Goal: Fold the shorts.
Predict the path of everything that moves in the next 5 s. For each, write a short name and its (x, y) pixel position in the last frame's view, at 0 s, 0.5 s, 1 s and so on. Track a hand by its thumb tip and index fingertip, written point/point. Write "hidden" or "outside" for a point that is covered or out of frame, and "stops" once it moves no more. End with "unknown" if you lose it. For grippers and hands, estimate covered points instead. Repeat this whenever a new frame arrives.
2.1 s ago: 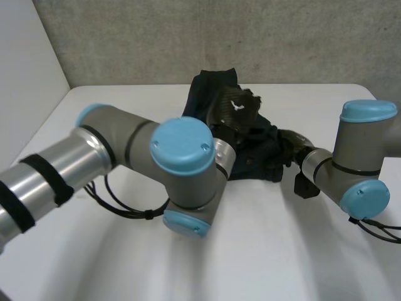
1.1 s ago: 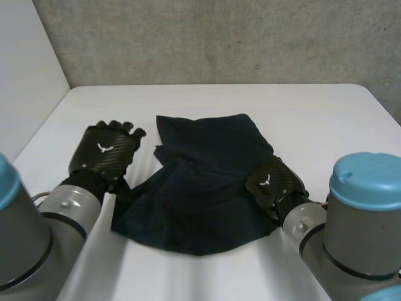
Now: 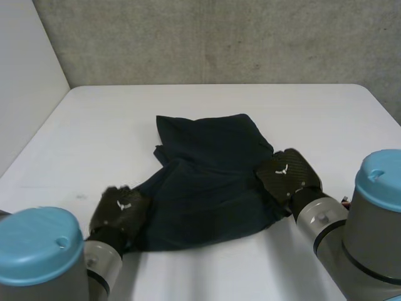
dark green shorts: (204, 186) (206, 155) (235, 179) (200, 50) (197, 159) (203, 211) (196, 210) (192, 208) stops
left robot hand: (139, 241)/(148, 210) (108, 147)/(115, 116) (148, 105)/(153, 88) outside (125, 212)/(131, 176) (112, 268)/(122, 193) (139, 164)/(155, 130) (134, 162)/(140, 145) (122, 161)/(132, 124) (143, 263)/(162, 213) (141, 292)/(150, 262)
right robot hand: (276, 208)/(260, 182) (296, 126)/(279, 102) (269, 103)/(257, 87) outside (265, 203)/(248, 183) (300, 261)/(275, 236) (298, 258)/(272, 233) (296, 258)/(269, 233) (294, 252)/(271, 227) (291, 242)/(269, 214) (292, 240)/(272, 212)

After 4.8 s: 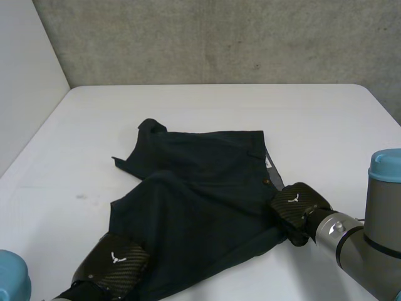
dark green shorts: (190, 208) (190, 208) (190, 208) (197, 177) (192, 181) (187, 185) (195, 188) (212, 192) (225, 62) (222, 91) (212, 173)
left robot hand: (139, 295)/(147, 263) (144, 288)/(155, 260) (143, 288)/(155, 258) (114, 204)/(127, 171) (109, 193)/(120, 164) (104, 183)/(114, 156) (110, 178)/(120, 154) (123, 176)/(133, 154) outside (145, 181)/(152, 160) (137, 214)/(152, 176)
right robot hand: (292, 240)/(272, 212) (292, 240)/(272, 212) (292, 240)/(272, 212) (297, 196)/(278, 167) (282, 224)/(264, 185) (268, 253)/(249, 202) (274, 227)/(256, 185) (294, 166)/(276, 144) outside (273, 183)/(258, 163) (285, 216)/(265, 194)

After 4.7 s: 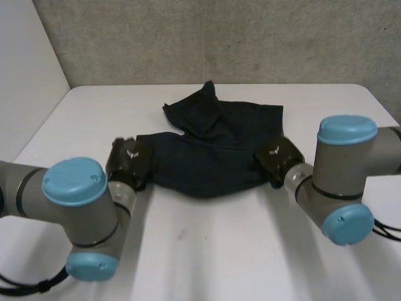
dark green shorts: (216, 145) (210, 191) (206, 218) (205, 217) (202, 216) (205, 208) (211, 195) (226, 171) (233, 158) (231, 159) (241, 162)
left robot hand: (145, 181)/(152, 160) (132, 237)/(151, 187) (136, 229)/(158, 174) (146, 168)/(157, 142) (133, 174)/(140, 149) (130, 204)/(143, 172) (135, 209)/(149, 183) (162, 159)/(171, 129) (169, 153)/(177, 110) (155, 189)/(165, 132) (149, 170)/(156, 107)
right robot hand: (273, 183)/(258, 163) (293, 239)/(270, 215) (304, 270)/(277, 244) (300, 268)/(275, 242) (300, 268)/(273, 242) (300, 250)/(278, 222) (301, 221)/(282, 194) (294, 168)/(280, 142) (292, 160)/(280, 135) (296, 193)/(284, 169) (351, 174)/(327, 143)

